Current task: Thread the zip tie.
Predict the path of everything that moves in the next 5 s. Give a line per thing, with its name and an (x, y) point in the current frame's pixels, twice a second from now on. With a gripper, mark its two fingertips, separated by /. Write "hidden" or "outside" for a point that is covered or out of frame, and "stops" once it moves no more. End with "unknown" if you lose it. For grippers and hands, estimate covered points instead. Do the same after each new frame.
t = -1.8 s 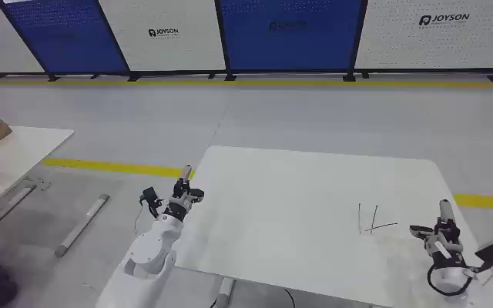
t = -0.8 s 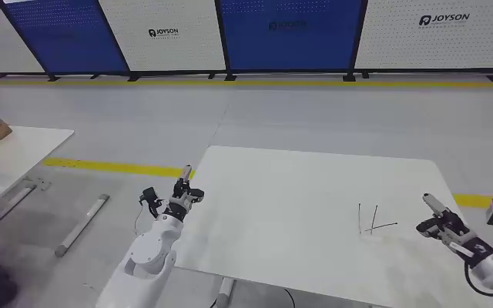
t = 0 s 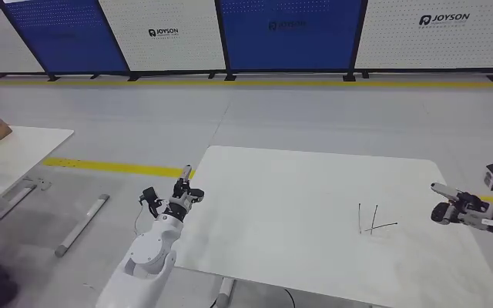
robot's right gripper: (433, 185)/(432, 212) (404, 191)/(414, 221) (396, 198)/(408, 226) (392, 200)/(406, 229) (386, 210)/(403, 232) (387, 213)/(405, 231) (384, 216)/(400, 232) (387, 221)/(394, 229) (388, 221)/(394, 229) (389, 225)/(391, 227) (392, 225)/(393, 226)

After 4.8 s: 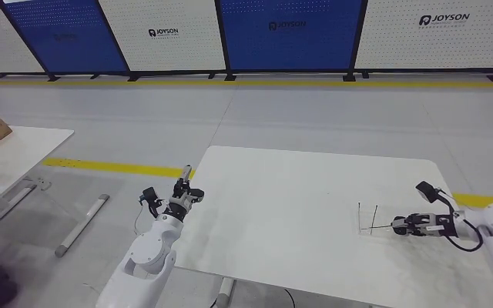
black zip tie: (378, 227) (383, 223) (387, 219) (380, 222) (355, 201) (342, 201) (336, 198) (329, 195) (321, 192) (310, 185) (301, 181)
robot's left gripper: (199, 189)/(189, 163) (199, 189)/(189, 163) (199, 189)/(189, 163) (199, 189)/(189, 163) (199, 189)/(189, 163) (199, 189)/(189, 163) (199, 189)/(189, 163) (199, 189)/(189, 163) (199, 189)/(189, 163) (199, 189)/(189, 163) (221, 195)/(217, 167)
robot's right gripper: (391, 225)/(391, 226) (395, 227)/(396, 227) (402, 219)/(402, 219) (399, 227)/(399, 227) (362, 197)/(362, 197) (358, 200)/(359, 200) (358, 201)/(358, 201) (343, 194)/(343, 194) (332, 182)/(333, 182) (322, 183)/(322, 183) (314, 180)/(314, 180)

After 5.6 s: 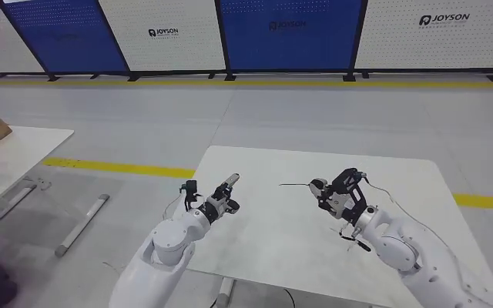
black zip tie: (296, 184) (283, 193) (277, 198) (274, 200) (273, 202) (273, 201) (273, 202) (269, 198) stops
robot's left gripper: (235, 201)/(238, 172) (254, 211)/(265, 183) (267, 218)/(268, 183) (270, 218)/(268, 180) (274, 219)/(273, 182) (279, 213)/(276, 184) (280, 198)/(280, 198) (279, 198)/(279, 197) (273, 194)/(273, 194) stops
robot's right gripper: (309, 184)/(309, 184) (295, 192)/(296, 191) (287, 197)/(288, 197) (285, 200)/(285, 200) (285, 201)/(285, 201) (285, 201)/(285, 201) (285, 201)/(285, 201) (278, 213)/(293, 191) (294, 211)/(319, 189) (287, 214)/(302, 203) (290, 213)/(301, 209)

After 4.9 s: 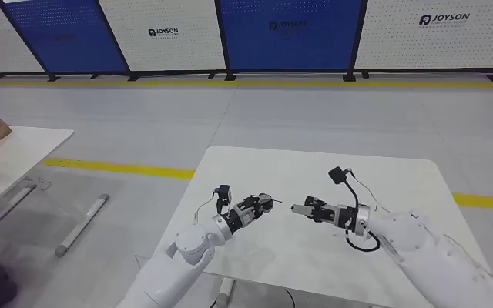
black zip tie: (267, 199) (269, 199) (273, 202) (275, 205) (276, 206) stops
robot's left gripper: (272, 195)/(272, 195) (275, 196)/(275, 196) (280, 199)/(280, 199) (282, 201)/(282, 201) (283, 204)/(283, 204) (283, 203)/(283, 200) (282, 217)/(281, 190) (283, 215)/(279, 187) (282, 214)/(279, 188) (283, 210)/(280, 189) (284, 202)/(284, 202)
robot's right gripper: (293, 209)/(303, 206) (291, 211)/(298, 214) (296, 200)/(300, 214) (295, 200)/(299, 215) (288, 208)/(288, 209) stops

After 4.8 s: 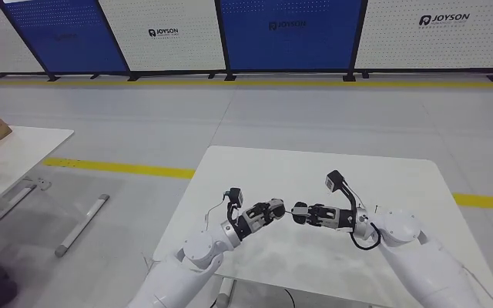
black zip tie: (278, 209) (278, 210) (278, 210) (279, 210) (276, 207) (270, 199) (273, 200) (270, 197) (267, 195) (264, 198) (267, 201)
robot's left gripper: (284, 202)/(284, 197) (284, 205)/(284, 203) (282, 217)/(281, 200) (286, 209)/(286, 207) (285, 207)/(285, 207) (276, 197)/(276, 197) (284, 201)/(284, 201) (270, 198)/(270, 198) (277, 192)/(277, 192) (270, 195)/(270, 195) (274, 199)/(274, 199)
robot's right gripper: (291, 211)/(291, 211) (291, 211)/(291, 211) (291, 211)/(291, 211) (291, 211)/(291, 211) (289, 214)/(289, 215) (313, 199)/(315, 214) (324, 201)/(324, 218) stops

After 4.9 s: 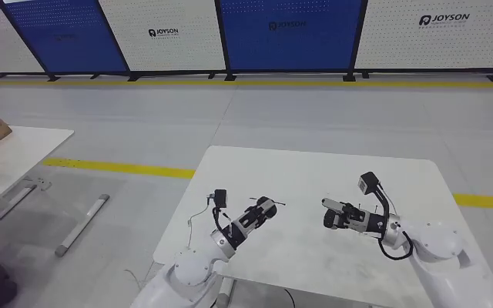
black zip tie: (267, 201) (266, 203) (267, 207) (269, 211) (279, 213) stops
robot's left gripper: (274, 199)/(275, 199) (273, 200)/(273, 200) (272, 202)/(272, 202) (272, 212)/(272, 212) (288, 213)/(289, 213) stops
robot's right gripper: (324, 201)/(324, 218) (324, 201)/(324, 218) (324, 201)/(324, 218) (324, 201)/(324, 218) (324, 201)/(324, 218) (320, 203)/(332, 211) (352, 194)/(385, 208) (353, 199)/(391, 212) (348, 197)/(389, 209) (345, 202)/(382, 210) (360, 218)/(388, 220)

